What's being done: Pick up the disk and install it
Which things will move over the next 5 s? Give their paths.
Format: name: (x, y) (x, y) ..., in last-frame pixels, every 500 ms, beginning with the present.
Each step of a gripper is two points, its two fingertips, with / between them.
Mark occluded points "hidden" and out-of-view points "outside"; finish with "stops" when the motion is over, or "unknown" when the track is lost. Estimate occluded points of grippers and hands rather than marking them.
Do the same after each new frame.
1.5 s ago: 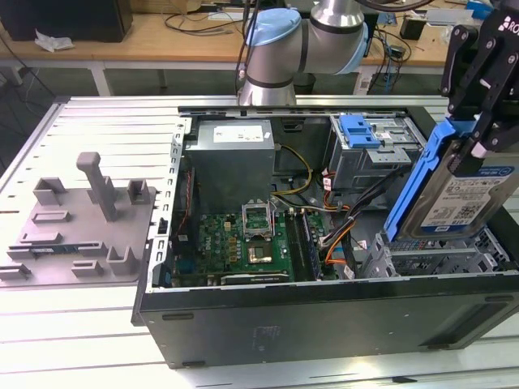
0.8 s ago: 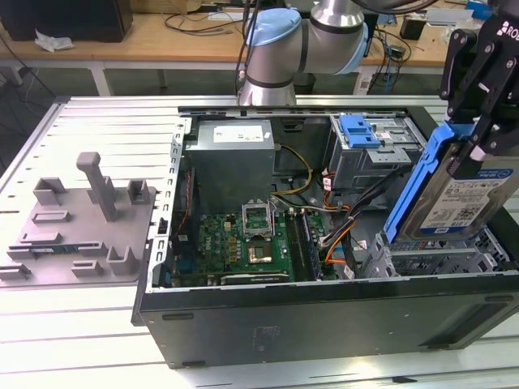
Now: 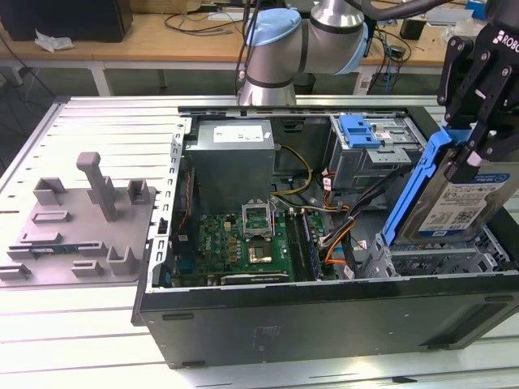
hard disk in blue caddy: (456, 190) (455, 192) (454, 194) (454, 195) (453, 197) (453, 199) (451, 201) (450, 203) (448, 206) (447, 208) (446, 210)
gripper: (440, 159)/(453, 178) (438, 162)/(451, 180) (437, 164)/(450, 183) (437, 165)/(450, 184) (437, 166)/(449, 185) (435, 168)/(448, 187) (434, 170)/(446, 189) (432, 173)/(444, 192) (431, 176)/(443, 195) (429, 179)/(441, 197) (428, 181)/(439, 199)

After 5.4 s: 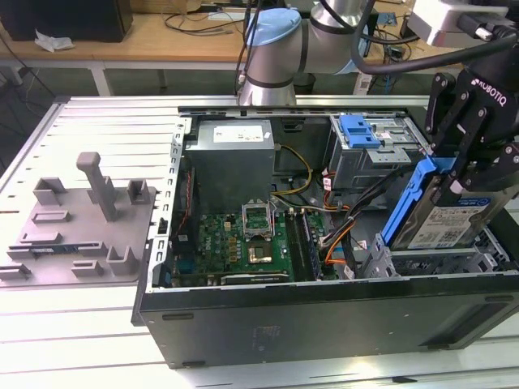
hard disk in blue caddy: (445, 211) (443, 214) (442, 216) (441, 218) (418, 257) (414, 264) stops
gripper: (427, 183)/(438, 202) (425, 185)/(436, 204) (424, 188)/(435, 206) (423, 190)/(434, 208) (422, 188)/(436, 212) (423, 188)/(437, 212) (423, 188)/(437, 212) (423, 188)/(437, 212) (422, 188)/(437, 209) (413, 170)/(428, 186) (421, 166)/(437, 182)

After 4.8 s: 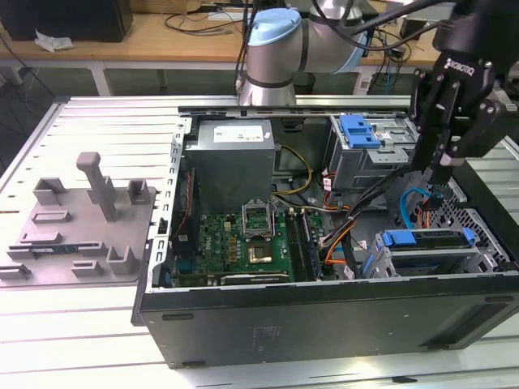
gripper: (417, 167)/(432, 183) (427, 165)/(444, 181) (437, 165)/(455, 180) (436, 169)/(452, 183) (433, 171)/(446, 185) (433, 171)/(446, 185) (434, 170)/(446, 182) (433, 162)/(445, 173) (447, 165)/(459, 176) (451, 169)/(464, 181) (458, 174)/(472, 185)

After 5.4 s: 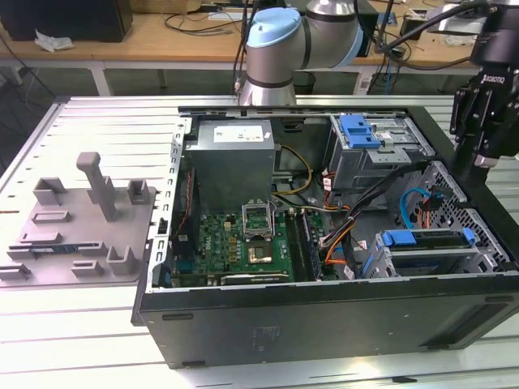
gripper: (455, 176)/(467, 186) (447, 176)/(457, 185) (442, 176)/(452, 185) (440, 179)/(449, 188) (439, 181)/(449, 190) (437, 184)/(447, 193) (435, 187)/(444, 195) (435, 189)/(442, 196) stops

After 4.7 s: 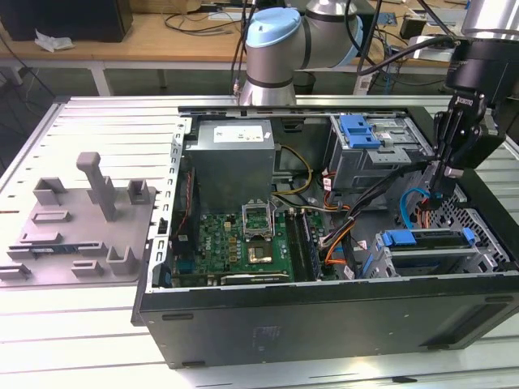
black power connector with colored wires: (430, 206) (431, 206) (432, 206) (434, 207) (436, 207) (437, 209) (437, 211) (438, 212) stops
gripper: (438, 191)/(439, 193) (438, 192)/(440, 194) (442, 195)/(444, 197) (443, 196)/(445, 199) (448, 197)/(450, 200) (450, 202)/(453, 205) (448, 205)/(450, 209) (448, 208)/(450, 212) (449, 209)/(452, 212) (449, 209)/(451, 212) (445, 209)/(448, 213)

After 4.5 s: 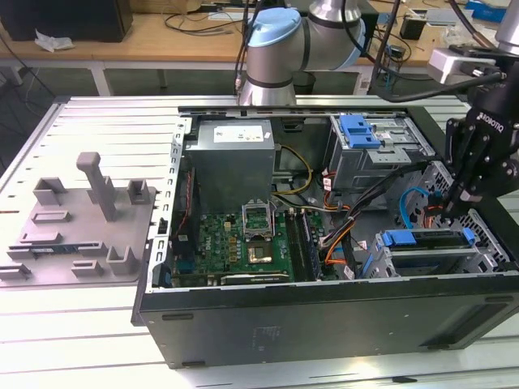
gripper: (449, 209)/(451, 212) (445, 209)/(448, 213) (445, 212)/(448, 216) (447, 216)/(450, 220) (445, 218)/(448, 222) stops

